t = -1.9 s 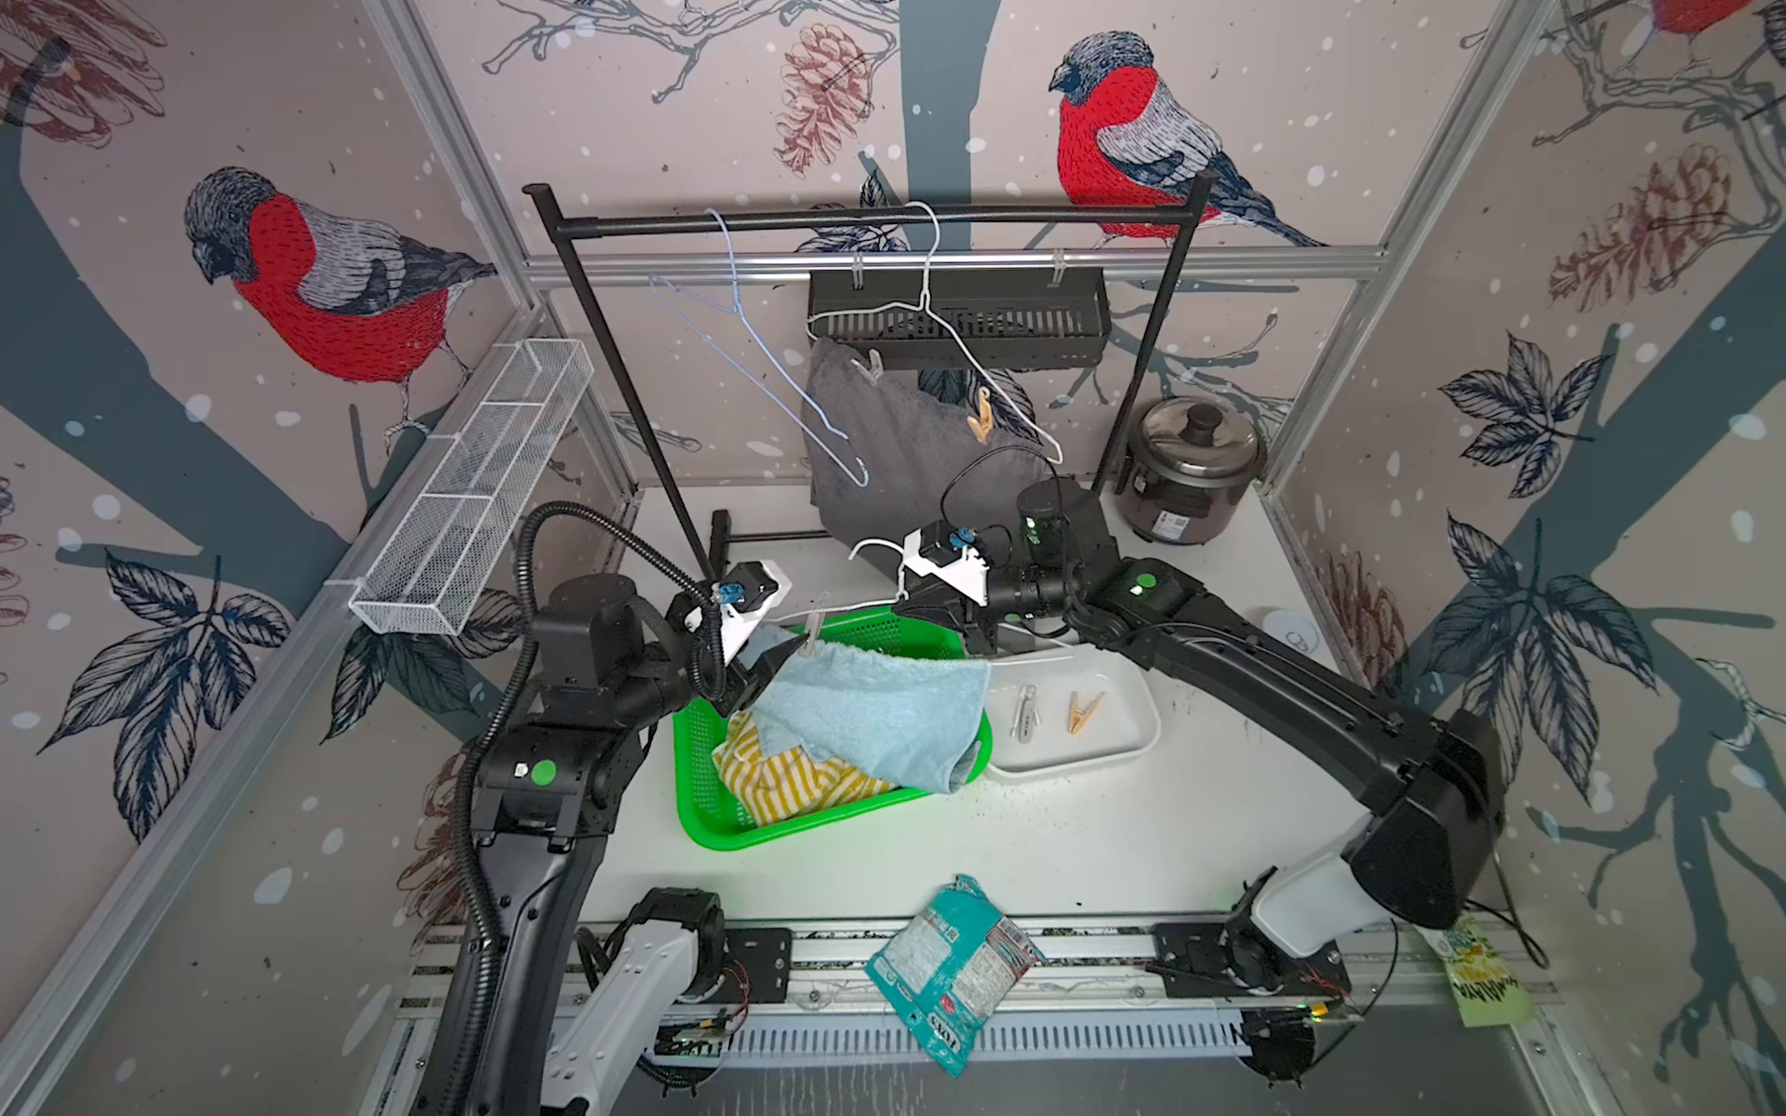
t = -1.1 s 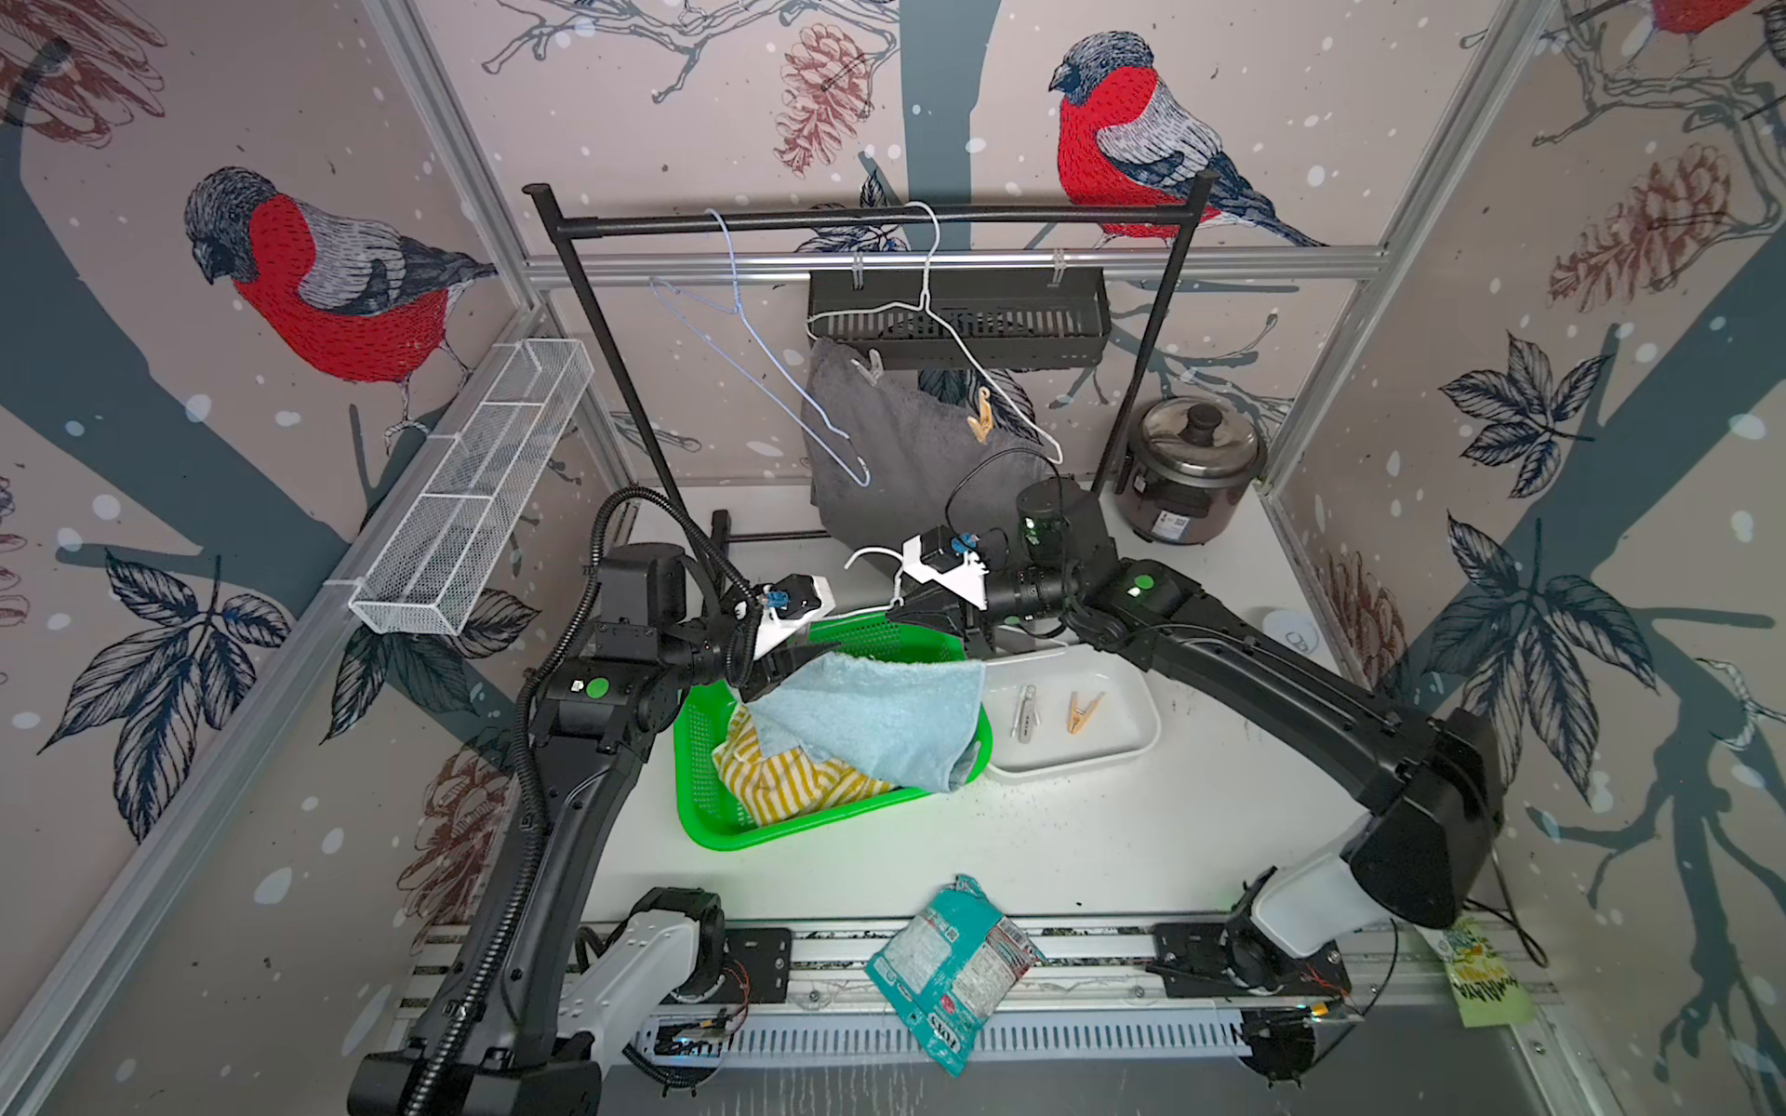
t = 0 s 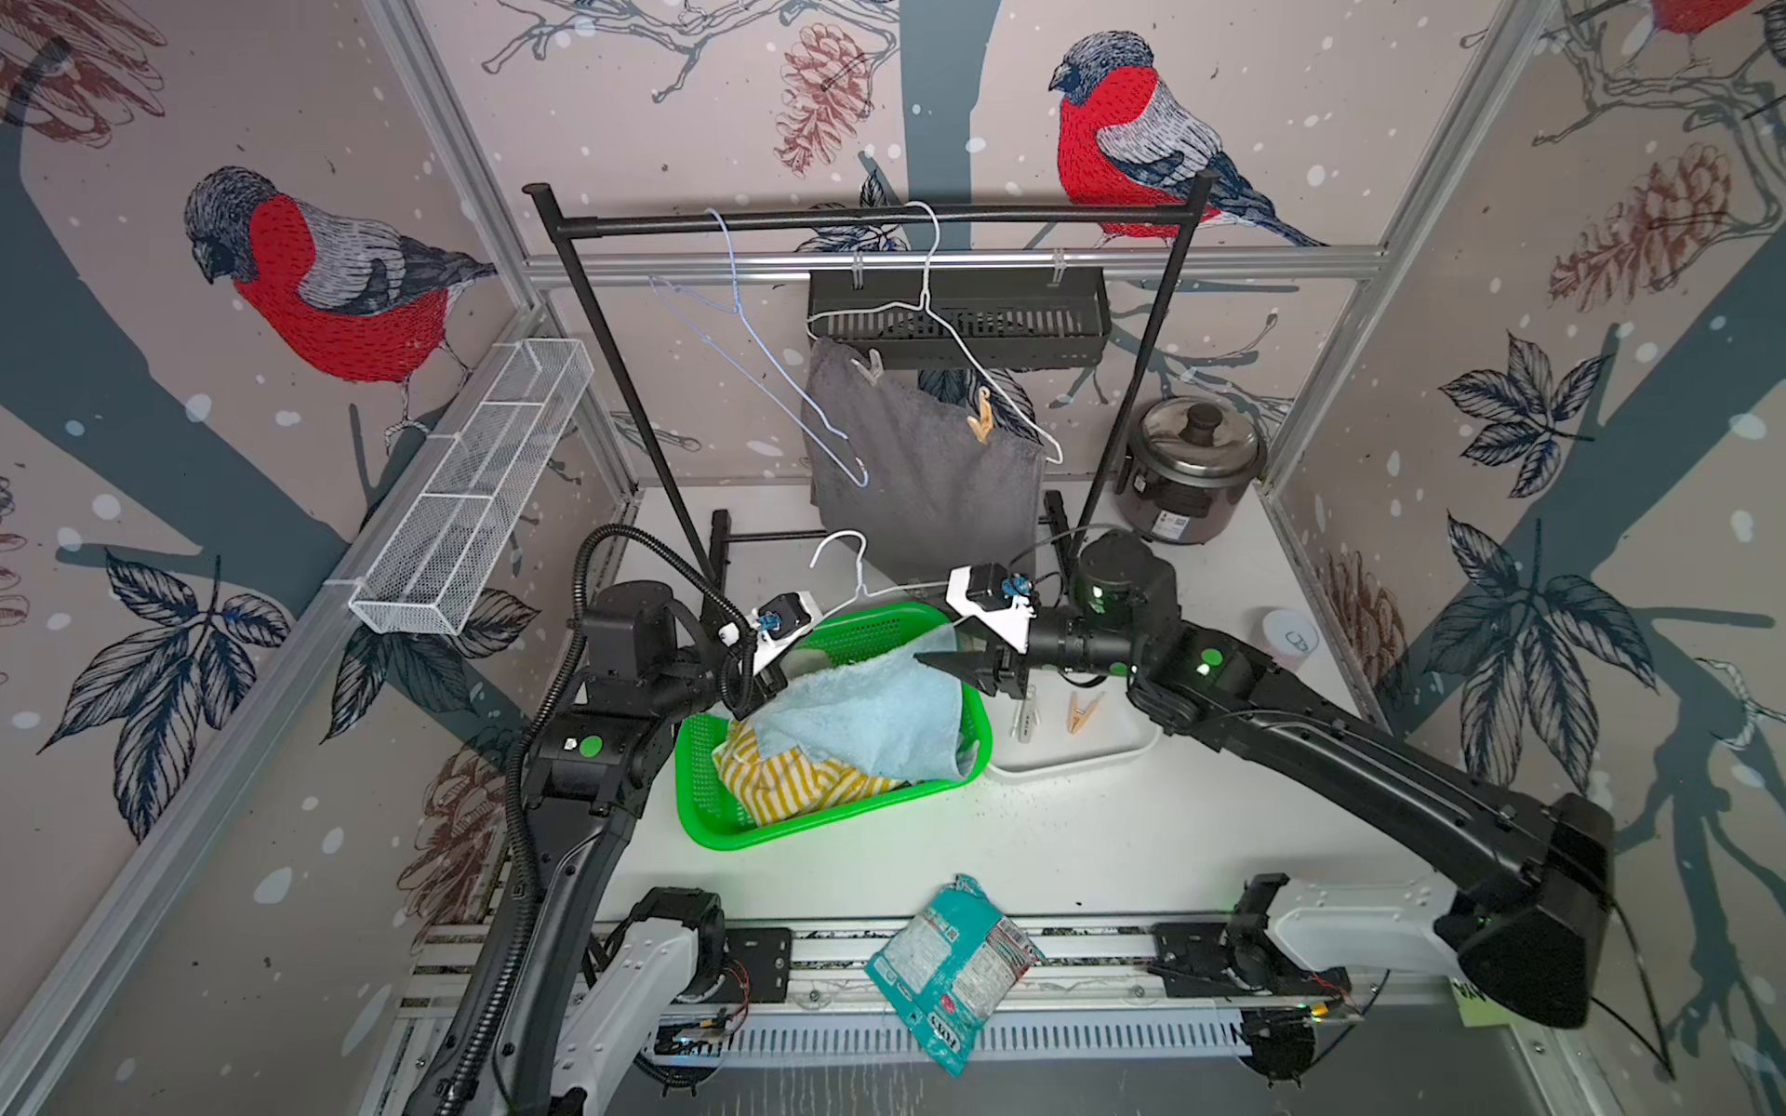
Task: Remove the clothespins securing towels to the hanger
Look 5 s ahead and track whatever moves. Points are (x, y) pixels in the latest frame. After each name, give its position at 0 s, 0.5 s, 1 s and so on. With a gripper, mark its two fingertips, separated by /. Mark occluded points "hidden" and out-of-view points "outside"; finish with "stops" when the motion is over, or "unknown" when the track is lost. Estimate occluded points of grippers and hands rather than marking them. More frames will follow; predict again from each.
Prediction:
robot's right gripper: (918, 657)/(929, 605) (831, 746)/(840, 678) (769, 729)/(781, 660) (771, 756)/(775, 699) (780, 778)/(784, 722) (810, 777)/(813, 714) (796, 736)/(798, 669) (782, 721)/(783, 664) (778, 708)/(780, 667) (774, 700)/(775, 673) (774, 694)/(775, 677)

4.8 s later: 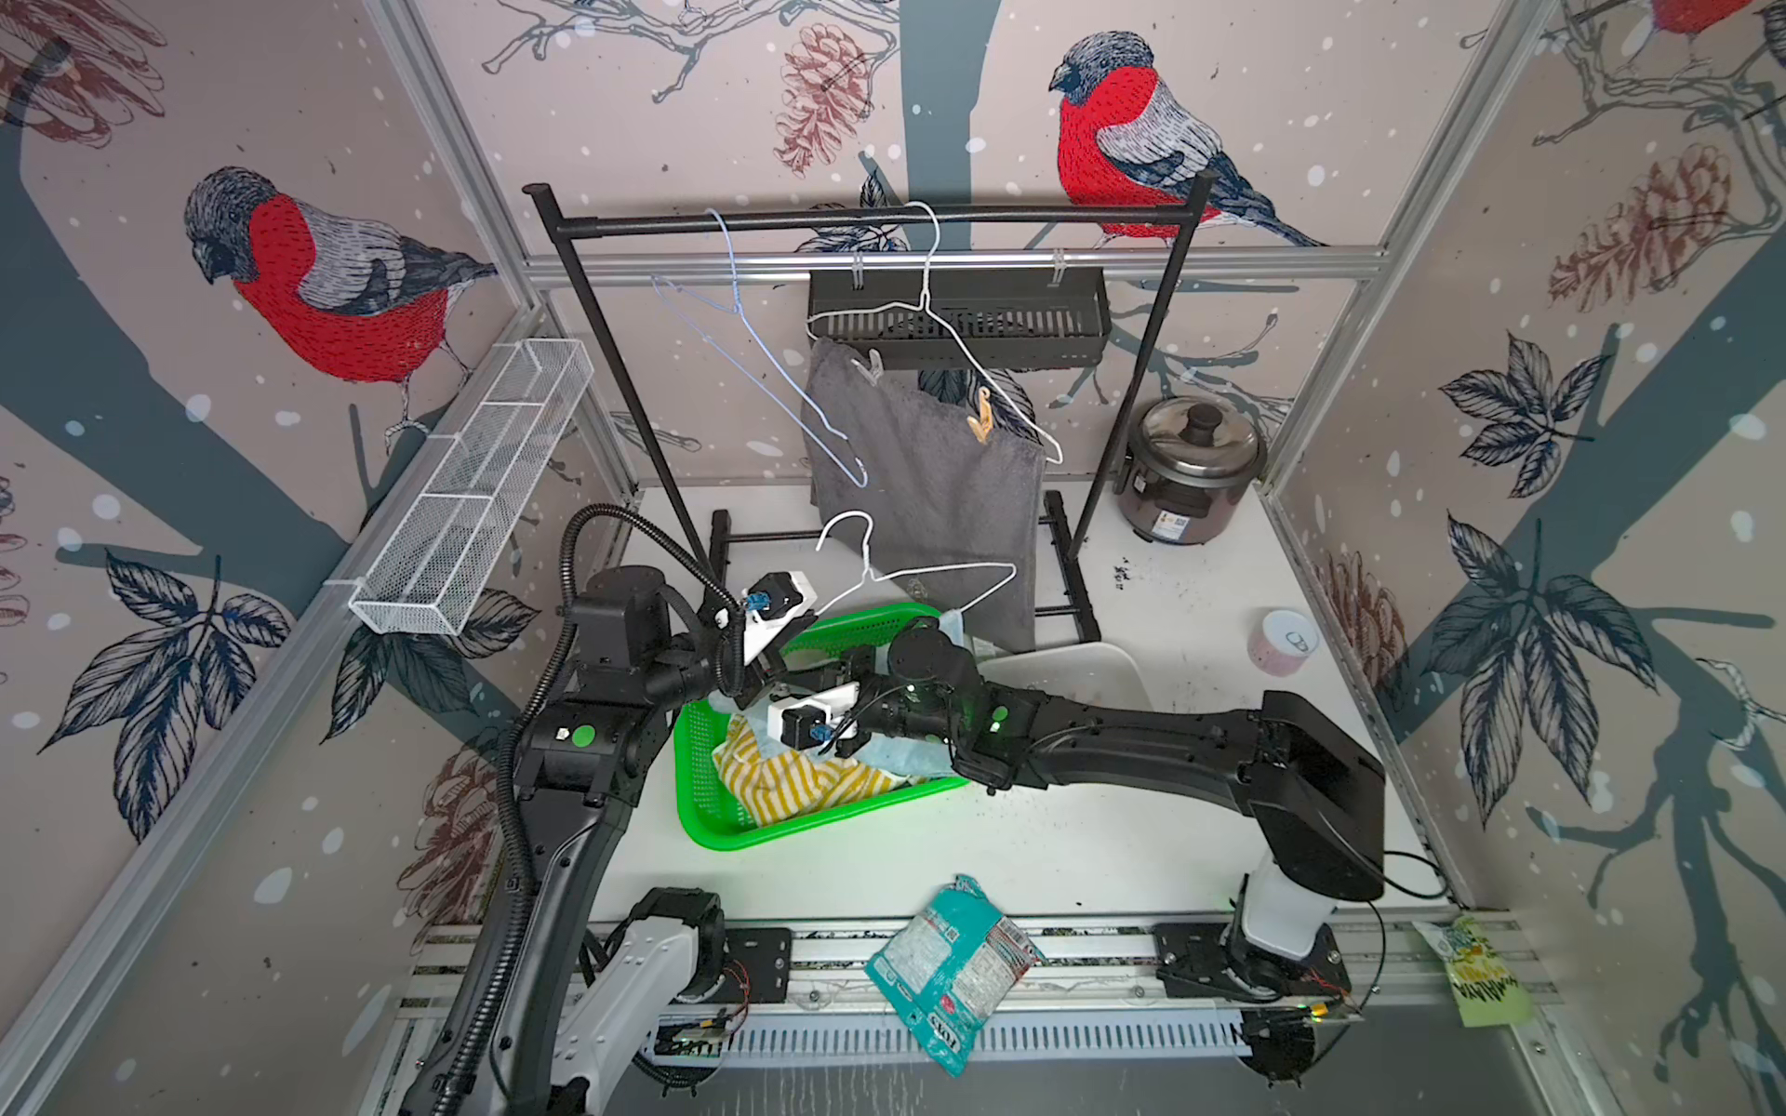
grey clothespin: (776, 672) (779, 676) (792, 681) (887, 656) (985, 658) (1060, 693) stops
robot's right gripper: (774, 696)/(775, 678) (775, 689)/(776, 674) (792, 700)/(793, 685) (859, 672)/(864, 656) (1003, 617)/(1013, 607) (1063, 672)/(1073, 668) (1068, 689)/(1082, 685) (1058, 673)/(1101, 664) (1033, 637)/(1064, 612) (968, 648)/(987, 629) (940, 639)/(956, 629)

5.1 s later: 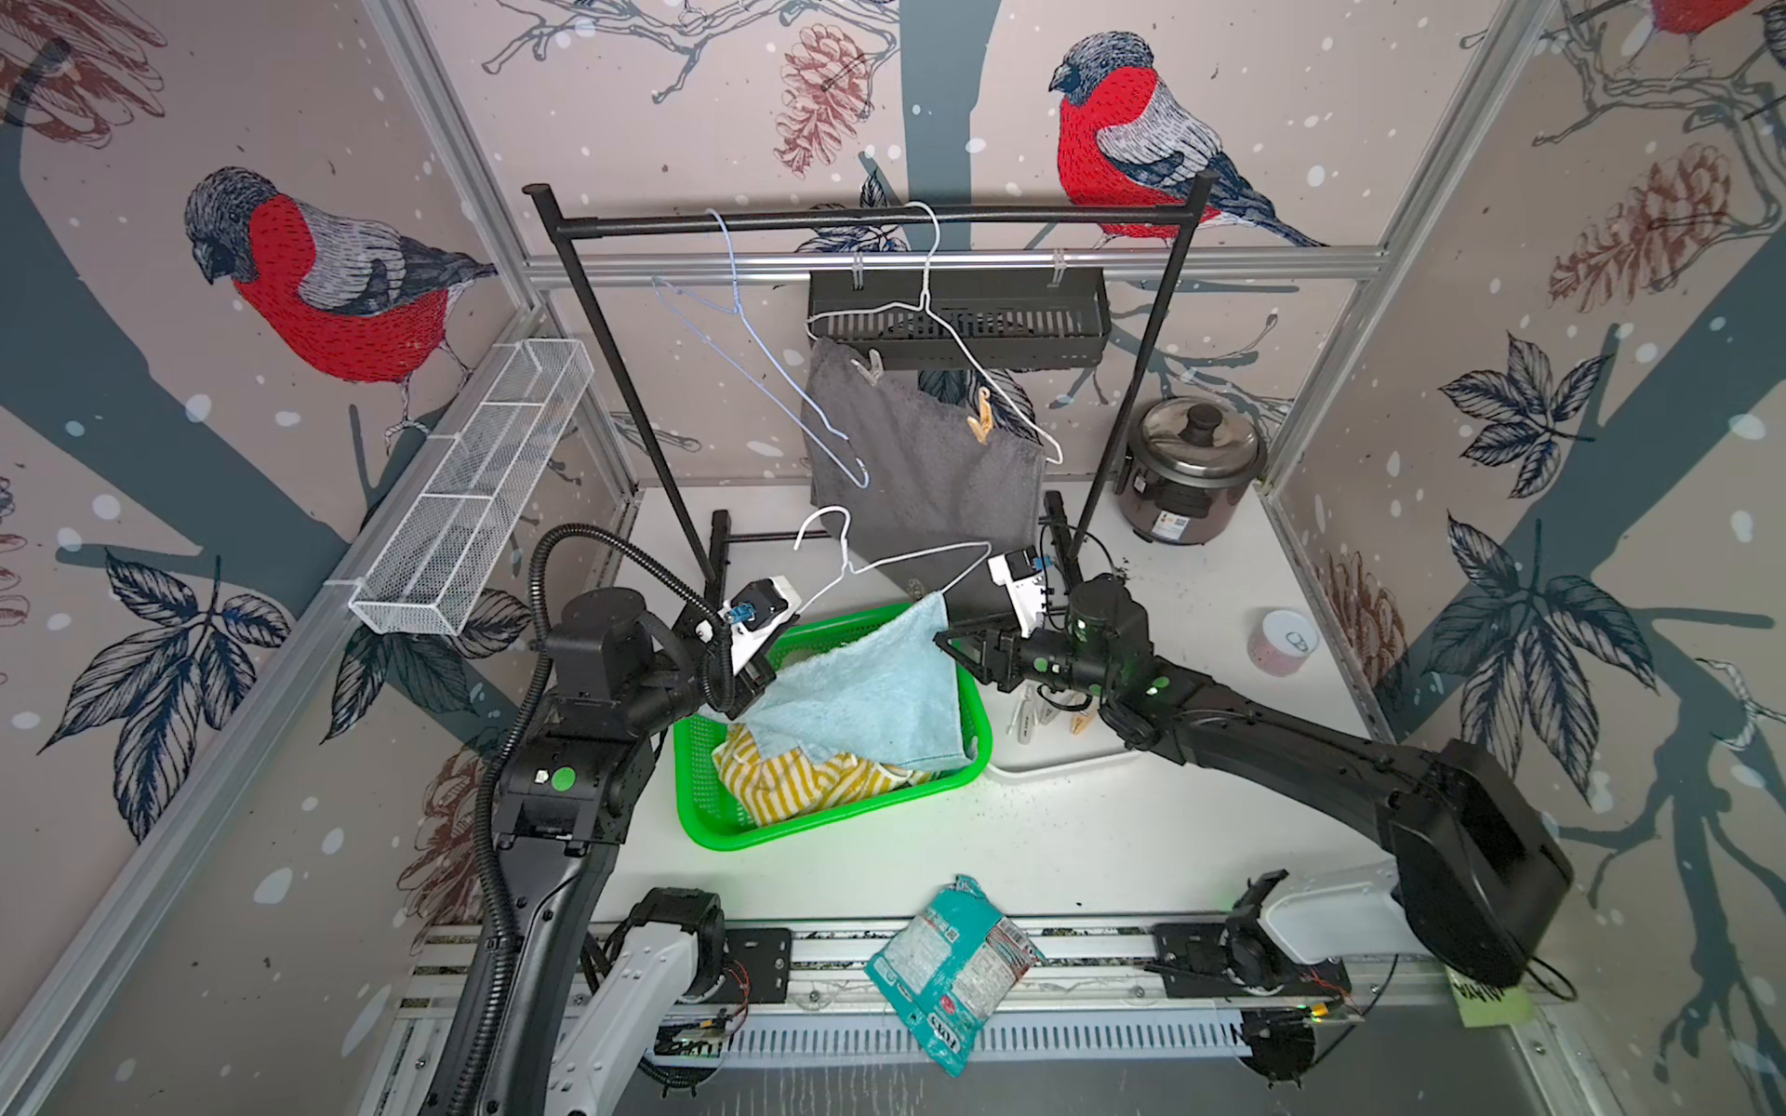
white wire hanger: (865, 578) (857, 575) (848, 572) (795, 547) (832, 664) stops
light blue towel: (860, 692) (855, 692) (851, 692) (812, 675) (818, 731) stops
robot's left gripper: (793, 613)/(795, 616) (793, 615)/(796, 618) (778, 605)/(780, 608) (733, 573)/(736, 575) (734, 571)/(736, 572) (731, 620)/(762, 636) (749, 634)/(783, 646) (758, 662)/(792, 669) (778, 666)/(800, 668) (785, 653)/(791, 653) (776, 649)/(784, 651)
robot's right gripper: (937, 638)/(954, 628) (928, 636)/(937, 631) (929, 636)/(930, 636) (924, 686)/(926, 685) (939, 722)/(941, 722) stops

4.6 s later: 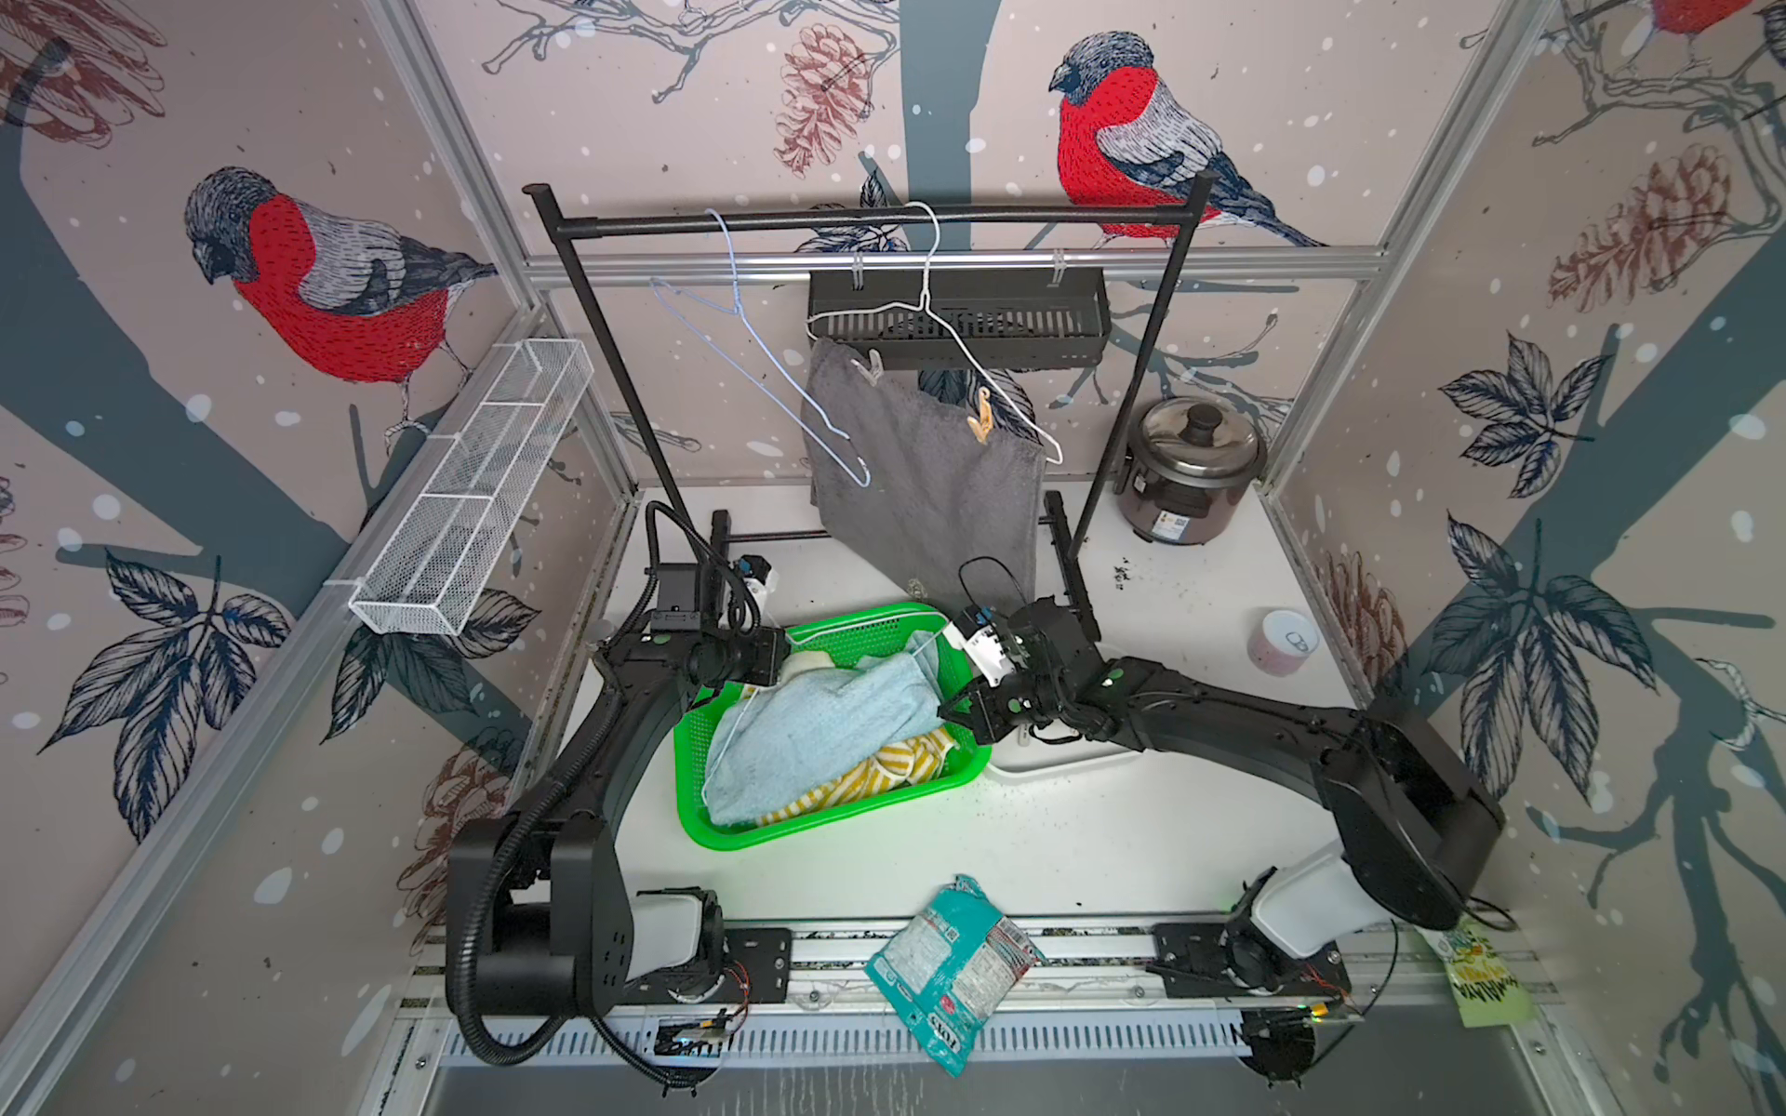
robot's right gripper: (941, 712)/(942, 711) (941, 712)/(943, 711) (941, 710)/(942, 709) (941, 711)/(942, 710) (941, 712)/(942, 711) (941, 718)/(946, 715) (913, 676)/(938, 660) (889, 657)/(908, 661) (889, 663)/(891, 663) (888, 663)/(897, 666) (913, 675)/(942, 661)

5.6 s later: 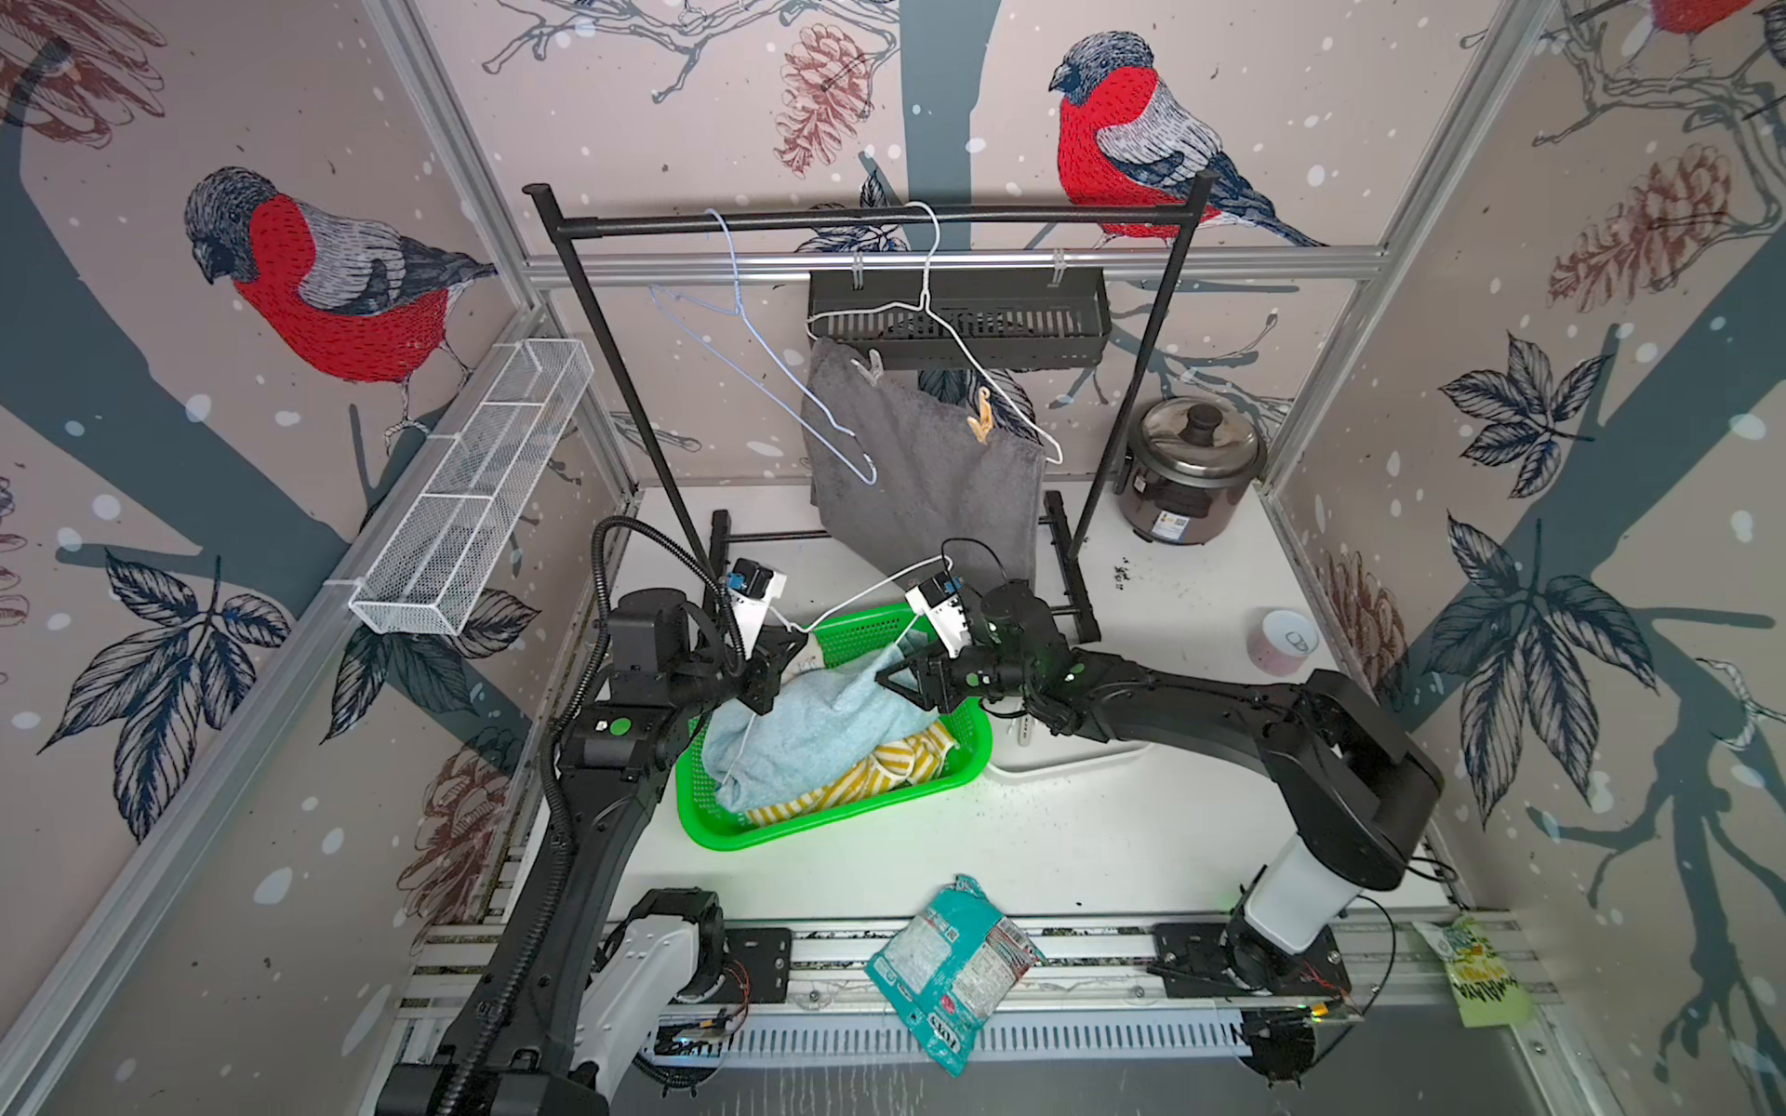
white wire hanger: (826, 642) (801, 608) (787, 558) (802, 575) (813, 581) (813, 577) (804, 565) (794, 555) (819, 584) (866, 634) (892, 659)
robot's left gripper: (803, 636)/(805, 638) (773, 602)/(777, 603) (747, 559)/(751, 561) (770, 583)/(774, 585) (778, 588)/(782, 590) (776, 584)/(780, 586) (749, 561)/(754, 564) (743, 557)/(748, 560) (773, 577)/(777, 580) (827, 612)/(830, 616) (872, 646)/(874, 650)
robot's right gripper: (879, 678)/(895, 666) (900, 696)/(901, 695) (928, 722)/(929, 721) (914, 694)/(941, 672) (871, 669)/(903, 625) (852, 669)/(852, 668) (901, 718)/(903, 716) (906, 718)/(922, 701) (941, 667)/(979, 628) (1031, 641)/(1079, 570) (1009, 655)/(1034, 574)

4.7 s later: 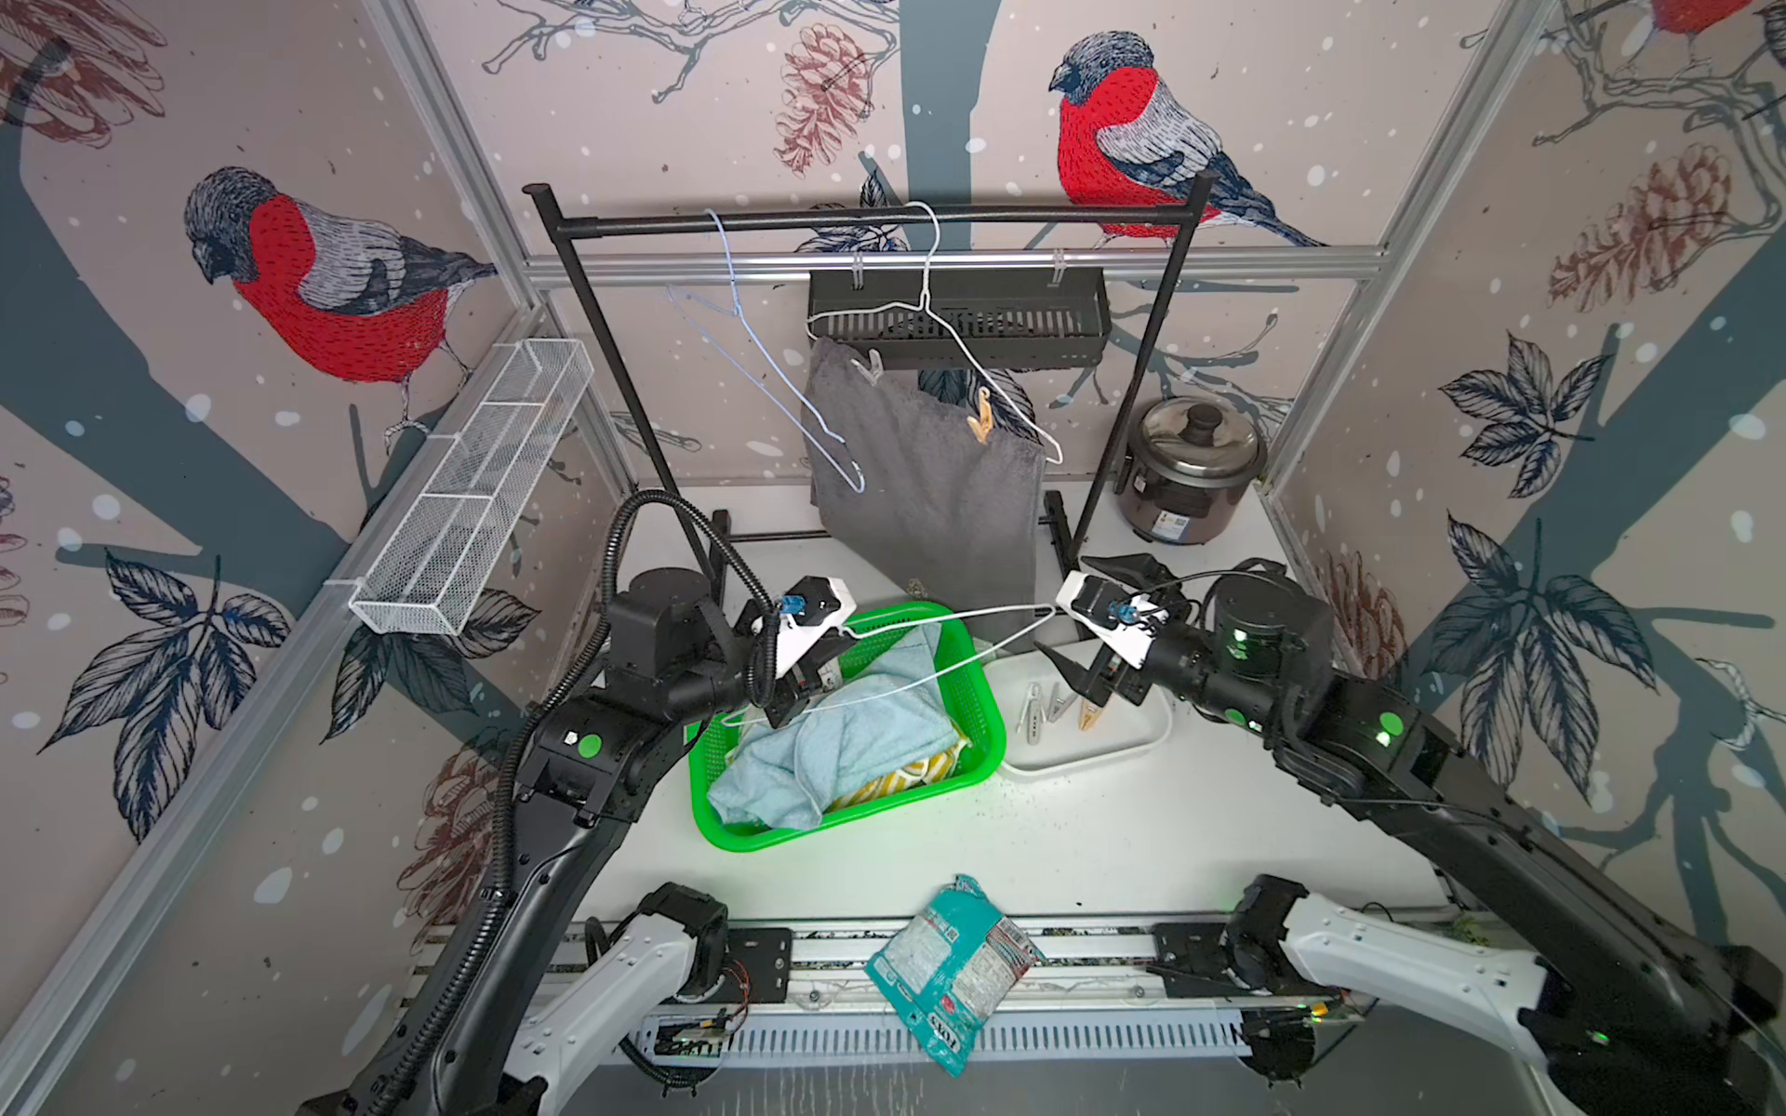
white wire hanger: (887, 656) (894, 661) (905, 658) (920, 643) (941, 609) (959, 545) (929, 463) (874, 393) (850, 326) (825, 326) (811, 334)
robot's left gripper: (854, 634)/(856, 638) (874, 648)/(876, 652) (875, 644)/(876, 649) (868, 616)/(883, 654) (797, 571)/(863, 647) (724, 587)/(812, 631) stops
robot's right gripper: (1038, 642)/(1082, 563) (993, 652)/(1009, 585) (985, 652)/(990, 618) (993, 644)/(994, 640) (1026, 648)/(1028, 645) (1042, 602)/(1044, 600) (993, 532)/(996, 530) (945, 466)/(947, 464) (913, 399)/(915, 397) (891, 396)/(893, 394) (874, 417)/(917, 384)

